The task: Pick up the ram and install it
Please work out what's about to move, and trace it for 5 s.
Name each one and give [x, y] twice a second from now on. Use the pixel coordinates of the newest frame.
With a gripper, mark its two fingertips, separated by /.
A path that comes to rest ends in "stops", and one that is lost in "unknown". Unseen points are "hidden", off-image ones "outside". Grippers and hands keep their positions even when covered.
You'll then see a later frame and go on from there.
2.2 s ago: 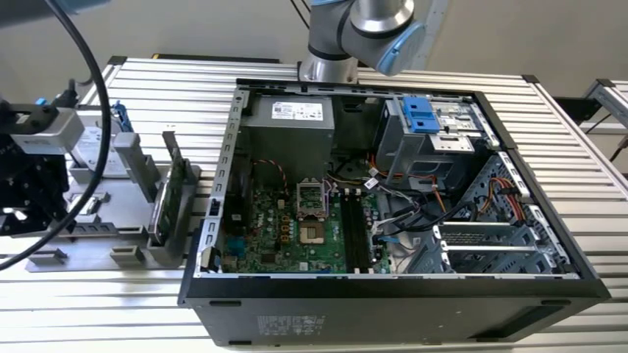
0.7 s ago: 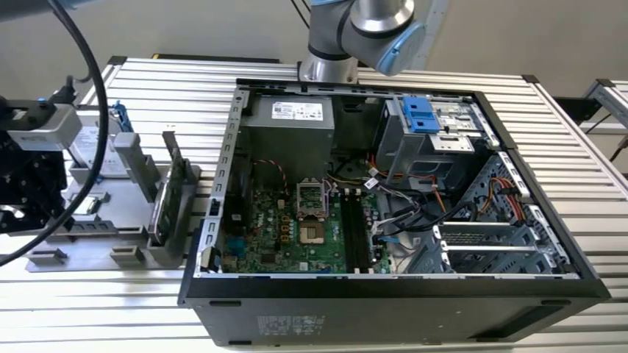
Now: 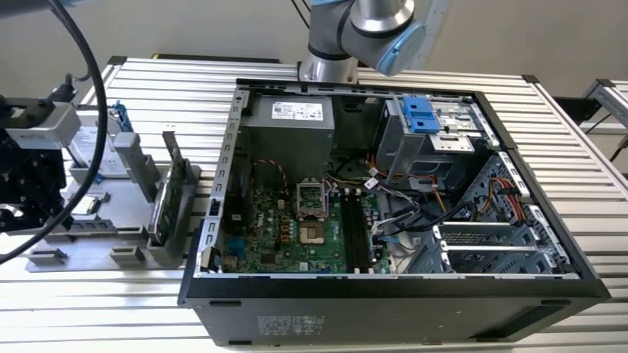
RAM stick: [59, 227] [57, 225] [57, 224] [56, 224] [54, 222] [53, 220] [51, 218] [49, 217] [47, 215] stops
gripper: [64, 226]/[64, 226] [63, 225]/[63, 225] [63, 225]/[63, 225] [62, 224]/[62, 224] [61, 223]/[61, 223] [59, 220]/[59, 220] [57, 218]/[57, 218] [54, 216]/[54, 216] [53, 214]/[53, 214] stops

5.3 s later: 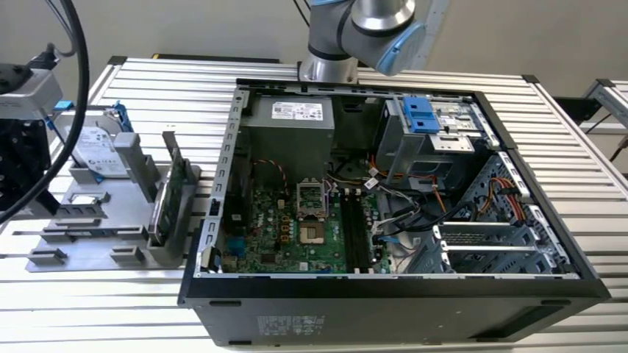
RAM stick: [44, 211] [43, 210] [43, 209] [42, 209] [41, 208] [41, 207] [40, 206] [38, 205] [37, 203] stops
gripper: [50, 211]/[50, 211] [49, 210]/[49, 210] [48, 209]/[48, 209] [47, 208]/[47, 208] [46, 207]/[46, 207] [45, 206]/[45, 206] [44, 204]/[44, 204] [42, 203]/[42, 203] [41, 201]/[41, 201] stops

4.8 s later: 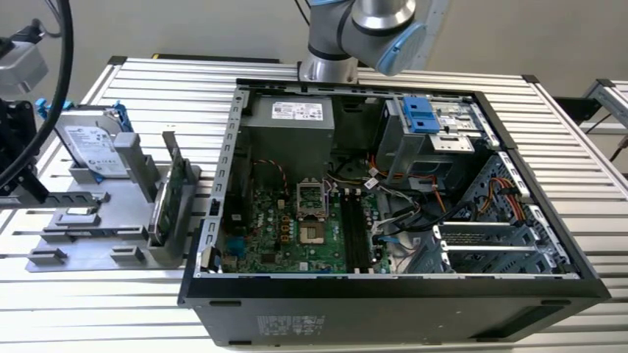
RAM stick: [34, 200] [33, 199] [30, 197] [28, 195] [25, 192] [24, 190] [22, 187] [20, 186] [19, 184] stops
gripper: [38, 199]/[38, 199] [37, 197]/[37, 197] [35, 196]/[35, 196] [33, 193]/[33, 193] [31, 191]/[31, 191] [28, 188]/[28, 188] [26, 186]/[26, 186] [24, 184]/[24, 184] [22, 182]/[22, 182] stops

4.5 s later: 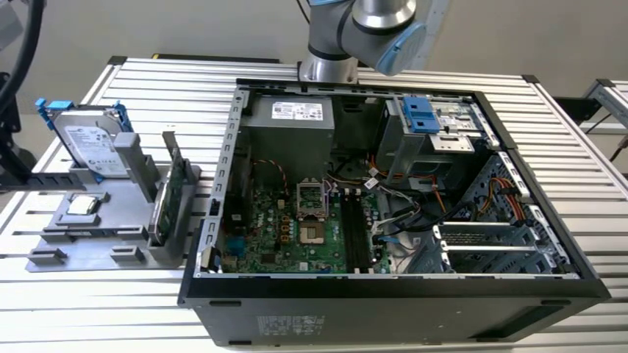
RAM stick: [18, 182] [16, 181] [16, 179] [14, 177] [13, 176] [11, 175] [9, 173] [8, 171] [7, 170] [5, 168] [3, 166]
gripper: [21, 180]/[21, 180] [19, 179]/[19, 179] [18, 178]/[18, 178] [17, 176]/[17, 176] [15, 174]/[15, 174] [13, 173]/[13, 173] [12, 171]/[12, 171] [11, 170]/[11, 170] [9, 168]/[9, 168] [7, 166]/[7, 166] [5, 164]/[5, 164]

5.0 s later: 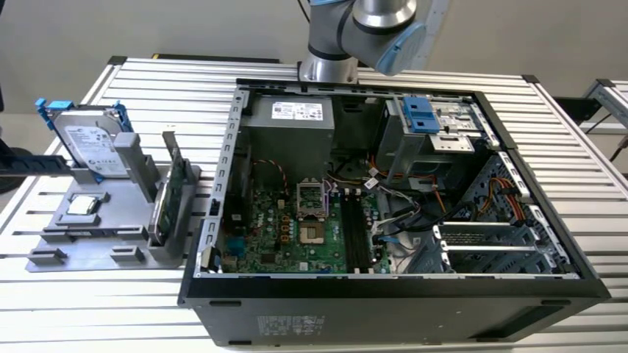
gripper: [5, 164]/[5, 164] [3, 162]/[3, 162] [1, 160]/[1, 160] outside outside outside outside [1, 155]/[1, 155] [4, 155]/[4, 155] stops

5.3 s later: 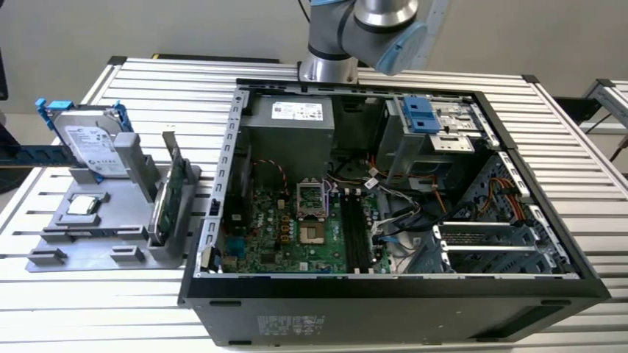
RAM stick: [7, 156] [8, 156] [10, 156] [12, 156] [14, 156] [17, 156] [18, 156] [20, 156] stops
gripper: [10, 155]/[10, 155] [11, 155]/[11, 155] [13, 155]/[13, 155] [14, 155]/[14, 155] [16, 155]/[16, 155] [19, 155]/[19, 155] [20, 155]/[20, 155] [22, 155]/[22, 155] [24, 155]/[24, 155] stops

